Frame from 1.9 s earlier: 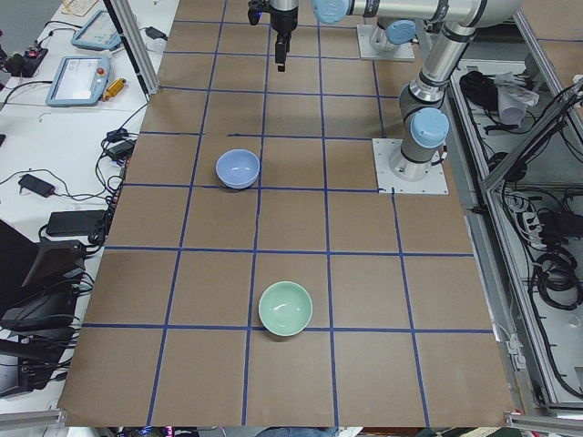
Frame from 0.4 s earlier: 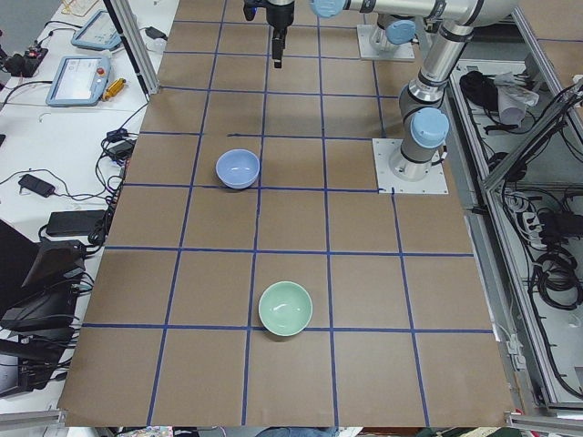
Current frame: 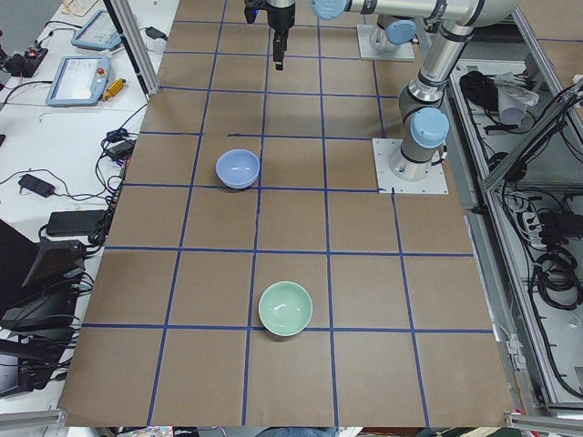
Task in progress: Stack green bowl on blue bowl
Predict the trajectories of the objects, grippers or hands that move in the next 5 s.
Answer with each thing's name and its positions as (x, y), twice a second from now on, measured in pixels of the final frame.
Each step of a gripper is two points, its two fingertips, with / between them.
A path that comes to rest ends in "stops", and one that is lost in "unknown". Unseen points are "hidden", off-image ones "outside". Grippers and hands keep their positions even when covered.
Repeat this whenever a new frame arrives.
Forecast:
robot's left gripper: (279, 70)/(283, 52) (278, 85)/(284, 65) (281, 119)/(290, 98) (286, 160)/(299, 136) (296, 211)/(315, 189) (301, 257)/(324, 239) (302, 287)/(329, 273) (296, 305)/(325, 298) (297, 306)/(326, 304) (297, 306)/(326, 306) (299, 307)/(321, 308)

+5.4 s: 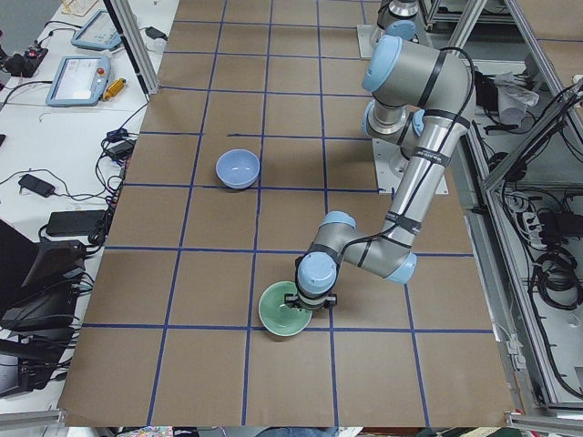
green bowl: (285, 309) (285, 308) (284, 308) (283, 308) (283, 308) (271, 278) (253, 231) (235, 184) (232, 170) (235, 167) (237, 165)
robot's left gripper: (300, 307)/(317, 307) (307, 307)/(311, 307) (308, 308)/(309, 308) (308, 308)/(309, 308) (308, 308)/(309, 308) (300, 299)/(301, 299) (276, 256)/(278, 256) (255, 191)/(256, 191) (254, 157)/(255, 157) (257, 156)/(259, 156) (258, 157)/(263, 158)

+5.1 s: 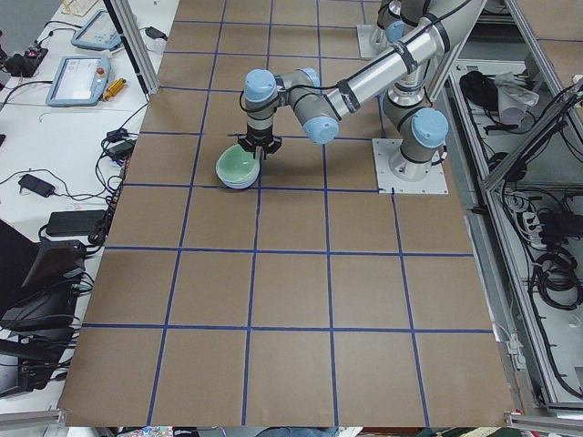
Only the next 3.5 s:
robot's left gripper: (256, 157)/(264, 158) (245, 151)/(269, 152) (242, 118)/(269, 116) (249, 102)/(274, 95) (257, 94)/(278, 81) (265, 85)/(278, 69) (278, 72)/(283, 54) (281, 70)/(284, 53)

